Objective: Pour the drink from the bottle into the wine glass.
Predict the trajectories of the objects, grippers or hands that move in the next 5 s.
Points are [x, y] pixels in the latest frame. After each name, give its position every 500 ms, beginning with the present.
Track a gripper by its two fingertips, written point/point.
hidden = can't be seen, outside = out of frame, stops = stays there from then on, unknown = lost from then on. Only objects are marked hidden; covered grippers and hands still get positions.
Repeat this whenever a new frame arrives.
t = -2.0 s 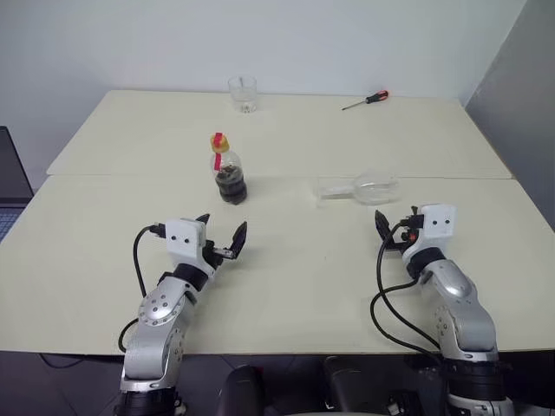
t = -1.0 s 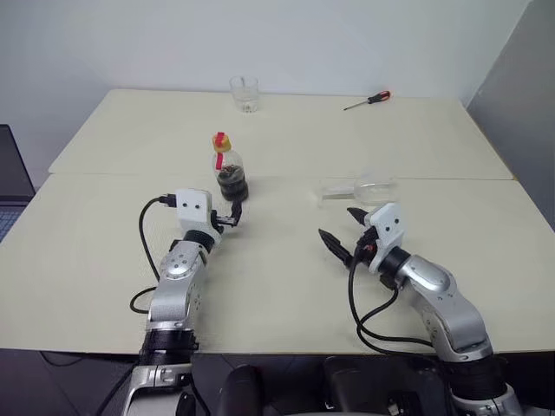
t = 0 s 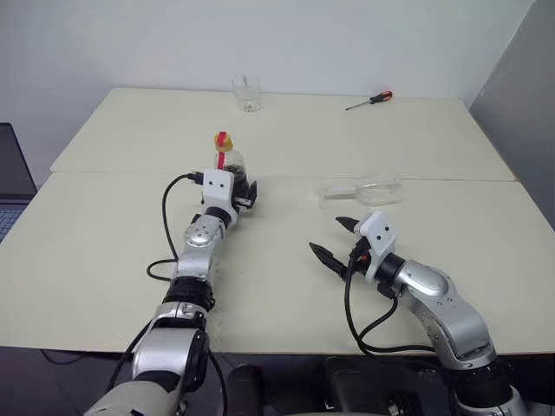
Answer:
plastic bottle of dark drink: [230, 172] [249, 177] [268, 182] [289, 187] [292, 192] [294, 192] [295, 192] [298, 193] stops
yellow bottle cap with red tape: [221, 141] [243, 147] [264, 152] [289, 157] [295, 162] [297, 162] [298, 162] [299, 163] [298, 167] stops
left gripper: [220, 178]/[256, 180] [238, 183]/[269, 188] [256, 189]/[283, 195] [276, 193]/[301, 202] [280, 196]/[304, 206] [283, 197]/[307, 206] [283, 197]/[308, 206] [286, 197]/[311, 208] [289, 197]/[313, 211] stops
right gripper: [309, 243]/[336, 218] [306, 207]/[337, 185] [303, 172]/[338, 153] [295, 161]/[330, 142] [284, 169]/[317, 151] [280, 165]/[307, 153] [285, 163]/[303, 154] [290, 166]/[302, 153] [292, 172]/[296, 154] [288, 171]/[304, 149] [284, 169]/[312, 144]

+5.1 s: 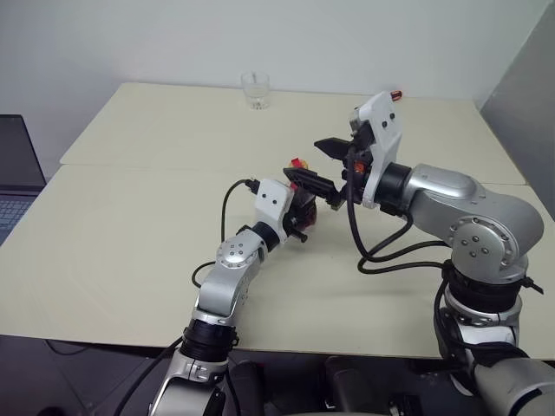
plastic bottle of dark drink: [301, 196] [300, 197] [300, 198] [299, 193] [310, 197] [317, 205] [317, 206] stops
yellow bottle cap with red tape: [298, 168] [297, 170] [296, 170] [296, 162] [305, 165] [314, 172] [316, 174] [316, 175] [316, 177] stops
left gripper: [290, 198]/[315, 211] [290, 198]/[314, 212] [291, 198]/[314, 212] [292, 191]/[315, 204] [314, 188]/[330, 204] [322, 196]/[336, 212] [322, 198]/[336, 216] stops
right gripper: [284, 169]/[314, 143] [292, 168]/[313, 153] [298, 169]/[310, 160] [304, 172]/[336, 152] [319, 170]/[352, 149] [307, 183]/[339, 157] [297, 186]/[330, 161] [295, 185]/[329, 161] [300, 184]/[325, 166] [306, 183]/[321, 169] [315, 186]/[319, 166]

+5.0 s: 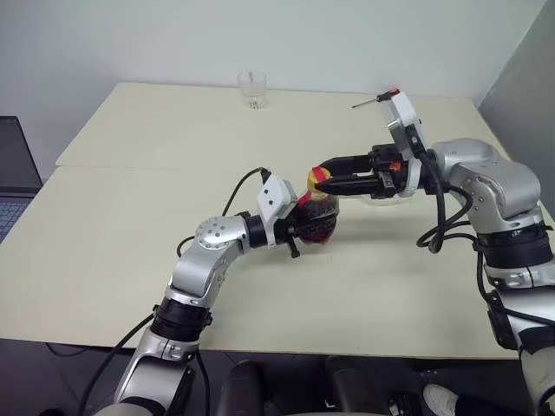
yellow bottle cap with red tape: [319, 179] [317, 181] [319, 183] [321, 185] [323, 184] [327, 184] [329, 185] [329, 186] [328, 185] stops
right gripper: [315, 186]/[319, 166] [315, 206]/[304, 172] [307, 184]/[316, 146] [296, 164]/[327, 132] [294, 166]/[330, 144] [294, 175]/[330, 155] [306, 178]/[341, 158] [327, 185]/[360, 162] [327, 188]/[360, 164] [300, 182]/[332, 158] [297, 167]/[331, 148]

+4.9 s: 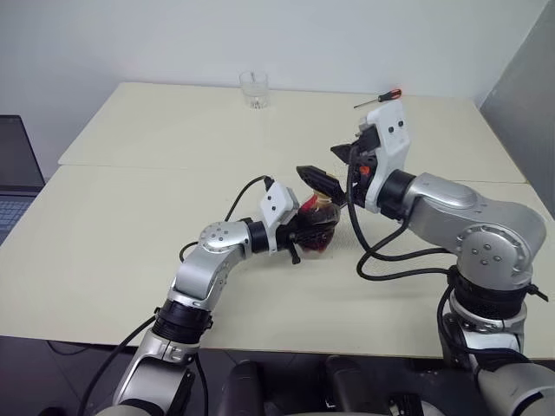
plastic bottle of dark drink: [319, 217] [319, 217] [318, 216] [318, 216] [325, 214] [322, 212] [317, 213] [312, 212] [309, 210] [300, 206] [247, 198]
yellow bottle cap with red tape: [326, 183] [326, 183] [326, 183] [326, 183] [334, 180] [330, 177] [373, 169] [443, 172] [465, 238] [469, 241] hidden
left gripper: [322, 207]/[336, 224] [322, 207]/[336, 224] [320, 207]/[335, 224] [320, 207]/[335, 224] [327, 206]/[342, 224] [325, 205]/[339, 223] [319, 204]/[334, 221] [313, 205]/[329, 222] [310, 203]/[326, 220] [298, 201]/[315, 217] [238, 198]/[262, 210]
right gripper: [297, 167]/[330, 148] [298, 168]/[332, 148] [310, 180]/[342, 160] [312, 185]/[329, 173] [321, 186]/[336, 169] [320, 184]/[325, 167] [363, 174]/[372, 161] [431, 170]/[448, 167] [453, 228]/[474, 224] [444, 187]/[488, 182] [344, 215]/[367, 190]

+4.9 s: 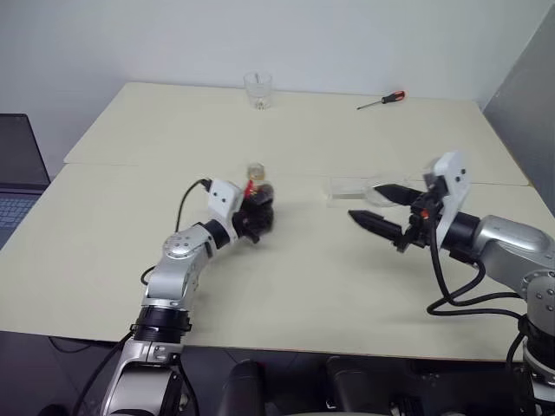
plastic bottle of dark drink: [257, 200] [207, 190] [177, 185] [177, 185] [177, 185] [169, 186] stops
clear wine glass: [368, 190] [368, 190] [368, 190] [368, 190] [368, 190] [364, 190] [364, 190] [364, 190] [363, 179] [362, 160] [309, 167]
left gripper: [248, 198]/[271, 211] [198, 195]/[225, 202] [163, 192]/[196, 195] [154, 198]/[193, 201] [160, 234]/[197, 242] [258, 215]/[282, 244] [272, 215]/[292, 244] [272, 213]/[292, 242] [268, 210]/[290, 238] [263, 208]/[285, 235] [258, 206]/[282, 233]
right gripper: [349, 211]/[373, 187] [323, 229]/[344, 199] [307, 239]/[326, 206] [305, 241]/[322, 208] [307, 228]/[323, 201] [312, 198]/[328, 198] [332, 179]/[348, 208] [336, 177]/[349, 204] [338, 176]/[349, 189] [343, 175]/[351, 169] [301, 185]/[310, 181]

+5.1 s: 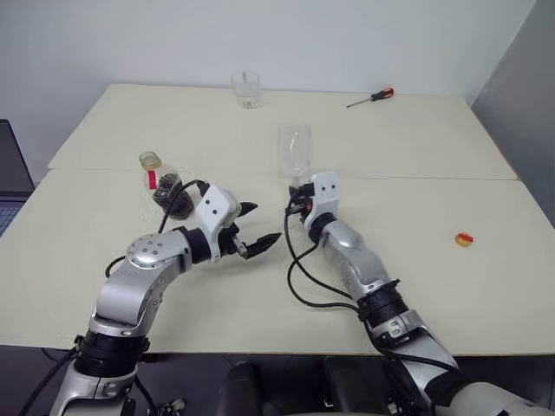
plastic bottle of dark drink: [169, 186] [169, 186] [169, 186] [171, 186] [177, 185] [177, 185] [177, 185] [177, 185] [185, 184] [202, 115] [245, 104]
clear wine glass: [296, 170] [294, 174] [296, 182] [297, 185] [301, 185] [302, 185] [302, 185] [302, 185] [302, 185] [309, 185] [303, 185]
left gripper: [258, 205]/[282, 233] [250, 205]/[274, 231] [247, 205]/[270, 232] [235, 209]/[261, 233] [193, 223]/[228, 233] [160, 210]/[201, 213] [162, 200]/[200, 204] [164, 190]/[199, 195] [174, 189]/[203, 196] [191, 114]/[218, 125] [238, 90]/[245, 116]
right gripper: [290, 188]/[300, 185] [289, 193]/[299, 191] [289, 201]/[302, 197] [299, 224]/[318, 210] [349, 223]/[366, 190] [334, 173]/[344, 122] [329, 186]/[340, 135] [324, 199]/[335, 148] [325, 204]/[338, 155] [345, 212]/[369, 176] [337, 201]/[373, 175]

